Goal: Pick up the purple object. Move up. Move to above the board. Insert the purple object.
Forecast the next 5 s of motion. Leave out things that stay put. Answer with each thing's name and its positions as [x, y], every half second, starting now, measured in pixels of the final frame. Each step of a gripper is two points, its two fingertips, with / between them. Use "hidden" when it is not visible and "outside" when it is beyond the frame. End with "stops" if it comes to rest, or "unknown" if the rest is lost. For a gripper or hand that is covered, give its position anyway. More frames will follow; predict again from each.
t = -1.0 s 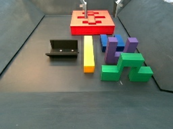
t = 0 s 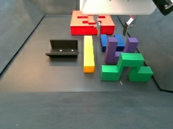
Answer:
purple U-shaped block: [121, 51] [121, 51] [121, 51] [121, 51] [121, 50] [120, 49] [122, 47] [125, 38] [134, 14] [129, 0] hidden
gripper: [98, 34]/[123, 35] [99, 39]/[122, 39] [99, 43]/[122, 43] [100, 46]/[122, 45] [106, 45]/[116, 45] [105, 44]/[115, 44] [106, 44]/[116, 44] [109, 34]/[120, 34] outside outside outside

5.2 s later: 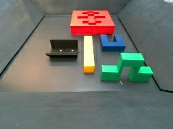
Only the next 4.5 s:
purple U-shaped block: hidden hidden hidden [92, 2] [89, 3] [90, 4] [90, 5] [91, 6] [91, 9] [91, 12]
gripper: outside outside outside outside outside outside outside outside [82, 4]/[88, 4] [81, 8]/[87, 8]

